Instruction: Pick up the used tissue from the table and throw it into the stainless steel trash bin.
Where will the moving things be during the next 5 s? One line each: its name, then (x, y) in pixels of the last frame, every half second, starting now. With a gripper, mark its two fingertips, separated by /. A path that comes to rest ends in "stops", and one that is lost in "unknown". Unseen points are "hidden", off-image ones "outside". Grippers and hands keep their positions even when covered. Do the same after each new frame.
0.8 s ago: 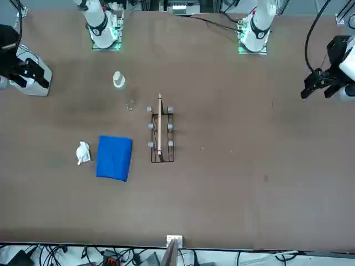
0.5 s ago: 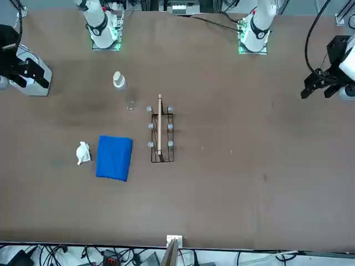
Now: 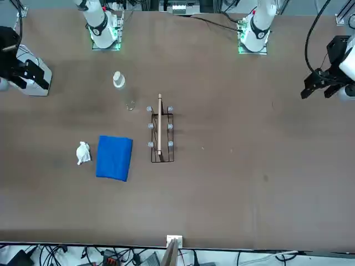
crumpled white tissue: (83, 153) (83, 153) (83, 153) (83, 153) (83, 153) (83, 153) (83, 153) (83, 154) (80, 153) (59, 136) (38, 117)
left gripper: (48, 89)/(24, 88) (51, 106)/(29, 107) (59, 126)/(39, 129) (80, 142)/(62, 146) (84, 146)/(68, 150) (88, 150)/(73, 154) (90, 153)/(78, 157) (89, 153)/(80, 156) (86, 152)/(80, 154) (64, 135)/(58, 137) (42, 115)/(36, 118)

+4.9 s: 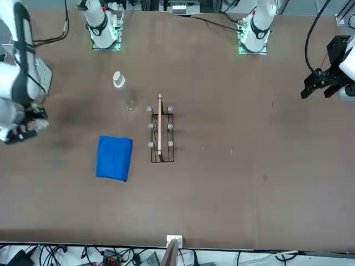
crumpled white tissue: (40, 120) (32, 106) (24, 91) (16, 77) hidden hidden hidden hidden hidden hidden hidden
left gripper: (44, 119)/(38, 121) (37, 103)/(31, 106) (29, 87)/(23, 91) (22, 71)/(16, 75) (24, 69)/(13, 86) (25, 75)/(10, 95) (26, 87)/(7, 102) (26, 99)/(4, 110) (39, 102)/(15, 109) (39, 88)/(15, 93) (38, 78)/(14, 79)

